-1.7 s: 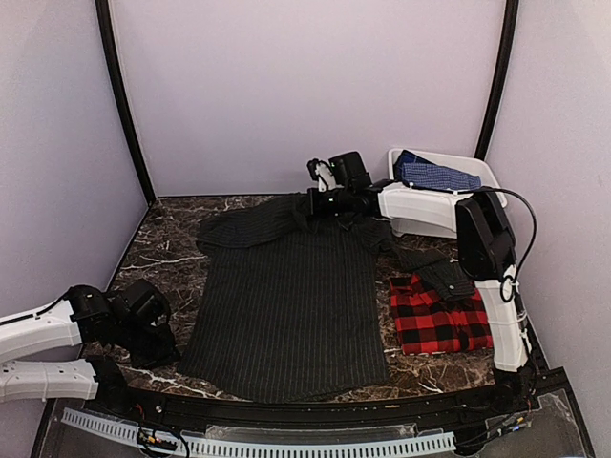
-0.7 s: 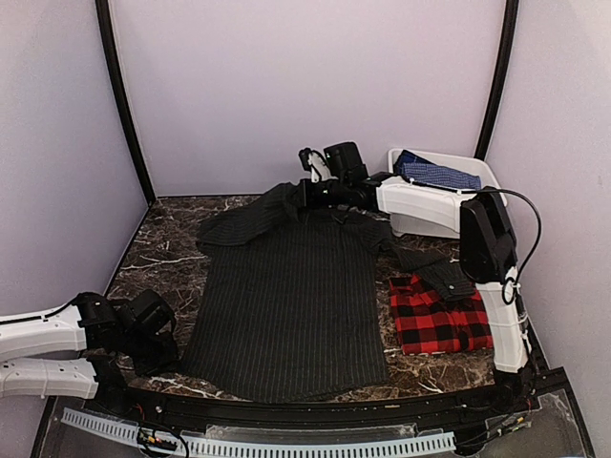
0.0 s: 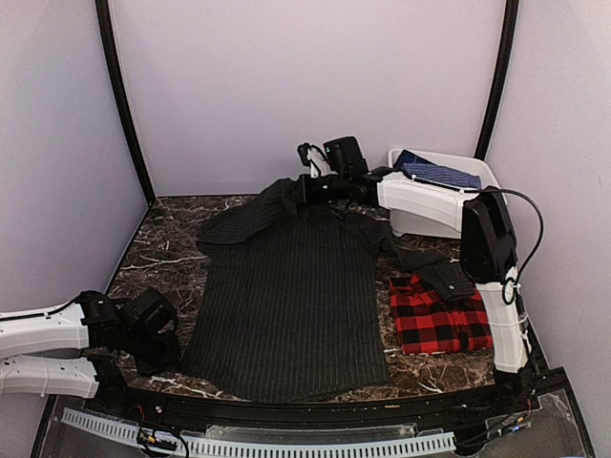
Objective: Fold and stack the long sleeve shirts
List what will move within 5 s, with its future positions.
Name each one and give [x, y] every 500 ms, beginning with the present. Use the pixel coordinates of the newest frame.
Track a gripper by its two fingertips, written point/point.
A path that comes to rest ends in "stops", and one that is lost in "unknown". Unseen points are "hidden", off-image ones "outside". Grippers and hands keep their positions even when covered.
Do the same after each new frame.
dark pinstriped long sleeve shirt: [298, 296] [299, 294] [300, 294] [300, 294] [300, 294] [304, 291] [314, 288] [321, 288] [323, 287] [324, 290] [324, 296]
robot's left gripper: [179, 365]/[180, 365] [193, 334]/[194, 334] [177, 355]/[186, 351] [173, 369]/[183, 364] [182, 363]/[183, 362] [196, 332]/[197, 332] [234, 326]/[234, 326] [261, 344]/[261, 344] [268, 350]/[268, 351] [270, 360]/[270, 360] [273, 365]/[274, 365]
robot's right gripper: [287, 195]/[287, 195] [291, 157]/[291, 157] [301, 153]/[301, 153] [302, 152]/[302, 152] [302, 150]/[302, 150] [310, 144]/[310, 144] [366, 135]/[366, 135] [383, 147]/[383, 147] [392, 139]/[392, 139] [393, 139]/[393, 139] [382, 174]/[382, 174]

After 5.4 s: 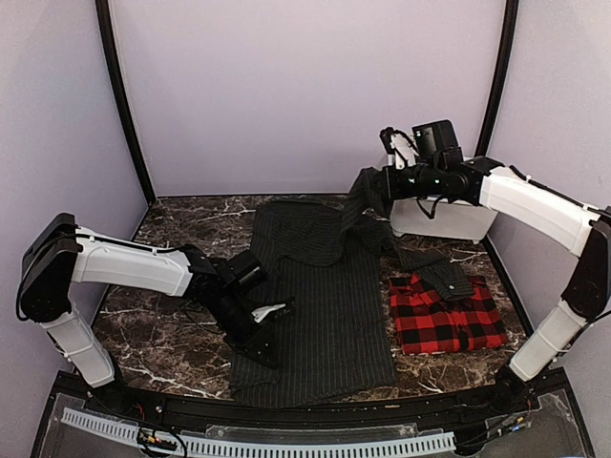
robot's left gripper: [272, 366]/[277, 368] [268, 326]/[280, 326] [246, 301]/[259, 296] [244, 292]/[257, 285] [231, 290]/[244, 283] [230, 297]/[242, 290] [230, 298]/[242, 291] [232, 300]/[244, 294] [239, 292]/[248, 287] [251, 280]/[252, 280] [228, 275]/[228, 275]
robot's right gripper: [371, 185]/[371, 185] [333, 237]/[333, 237] [297, 292]/[297, 292] [276, 320]/[276, 320] [262, 342]/[263, 342] [255, 347]/[256, 346] [245, 344]/[257, 339] [281, 305]/[290, 302] [318, 275]/[327, 274] [342, 266]/[351, 266] [341, 268]/[350, 267]

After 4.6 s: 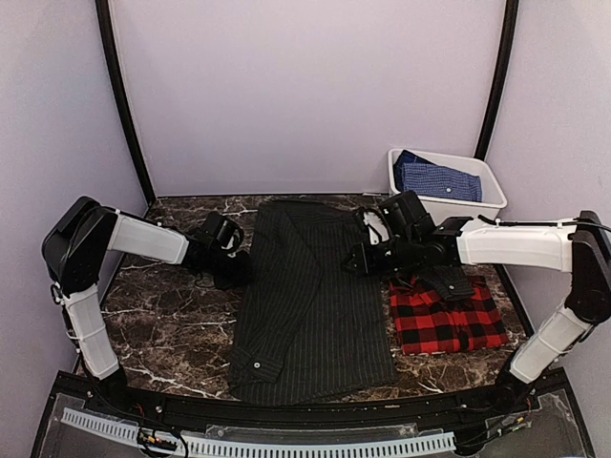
dark pinstriped long sleeve shirt: [322, 301] [311, 299] [300, 297] stops
robot's left gripper: [251, 279]/[251, 279] [226, 275]/[227, 275] [217, 271]/[225, 267] [258, 237]/[266, 234] [268, 252]/[275, 250] [273, 240]/[283, 237] [275, 215]/[287, 210] [273, 224]/[285, 218] [273, 225]/[285, 220] [278, 227]/[290, 222] [294, 235]/[306, 232]
robot's right gripper: [342, 266]/[351, 266] [341, 268]/[351, 267] [361, 250]/[372, 250] [371, 244]/[382, 245] [375, 242]/[386, 244] [406, 236]/[422, 240] [447, 269]/[464, 280] [460, 280]/[473, 294] [465, 280]/[477, 293] [466, 282]/[473, 290] [462, 268]/[462, 268]

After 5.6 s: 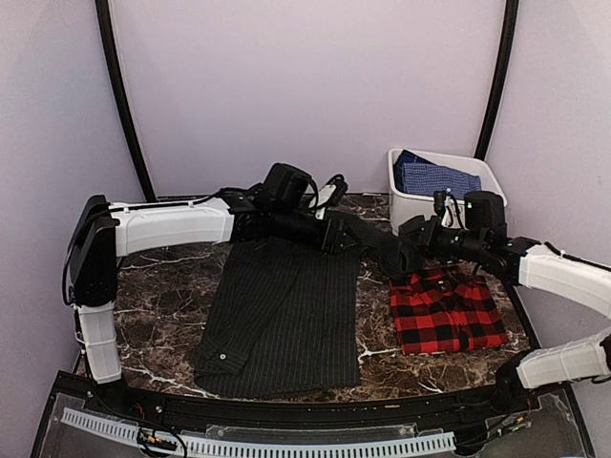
robot's left gripper: [344, 242]/[360, 245] [349, 246]/[367, 251] [344, 251]/[359, 252] [344, 249]/[345, 249] [296, 213]/[298, 213] [256, 188]/[258, 187] [247, 186]/[248, 186] [243, 177]/[244, 177] [234, 179]/[235, 178] [239, 194]/[240, 193] [240, 190]/[241, 190]
robot's right gripper: [399, 236]/[399, 236] [354, 232]/[354, 232] [349, 233]/[349, 233] [347, 232]/[352, 236] [372, 227]/[385, 234] [361, 264]/[376, 269] [346, 266]/[358, 268] [353, 264]/[353, 264] [355, 255]/[364, 256] [353, 287]/[367, 287] [368, 347]/[381, 347]

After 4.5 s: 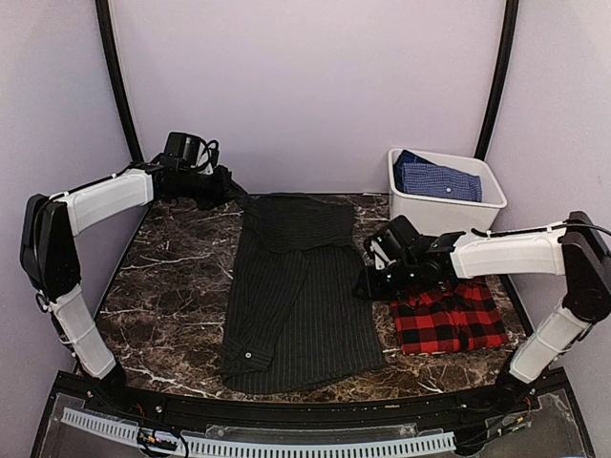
dark pinstriped long sleeve shirt: [298, 296] [298, 296] [298, 296] [298, 296] [297, 295] [288, 289] [281, 290] stops
robot's left gripper: [240, 194]/[241, 193] [240, 190]/[241, 190] [240, 190]/[241, 190] [240, 192]/[241, 191] [237, 189]/[238, 188] [221, 174]/[222, 174] [195, 170]/[196, 169] [198, 154]/[199, 154] [202, 129]/[203, 129] [203, 122]/[204, 122] [204, 122]/[205, 121]
robot's right gripper: [355, 293]/[368, 293] [370, 350]/[383, 350] [376, 362]/[385, 362] [385, 357]/[385, 357] [382, 341]/[382, 341] [335, 337]/[335, 337] [318, 351]/[318, 351] [314, 351]/[314, 351] [324, 352]/[324, 352] [326, 345]/[326, 345] [330, 343]/[330, 343]

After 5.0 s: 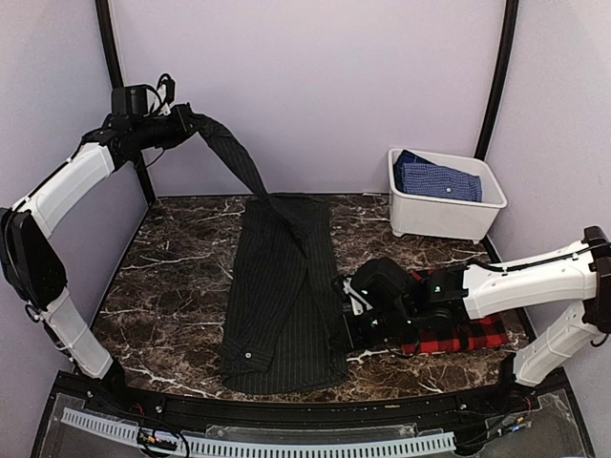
dark pinstriped long sleeve shirt: [280, 286] [280, 286] [279, 287] [280, 290] [281, 293] [284, 300] stops
robot's left gripper: [204, 122]/[205, 121] [203, 120]/[204, 120] [198, 128]/[199, 128] [201, 153]/[202, 152] [222, 174]/[223, 173] [276, 244]/[276, 244] [299, 304]/[300, 304] [302, 325]/[306, 326] [302, 335]/[315, 339] [301, 316]/[312, 318] [278, 231]/[288, 228]
robot's right gripper: [330, 343]/[330, 343] [336, 345]/[336, 345] [322, 356]/[322, 356] [316, 359]/[316, 359] [301, 354]/[312, 351] [337, 270]/[353, 272] [348, 272]/[364, 274] [348, 277]/[363, 279] [348, 280]/[364, 282] [340, 291]/[353, 293] [311, 298]/[321, 298]

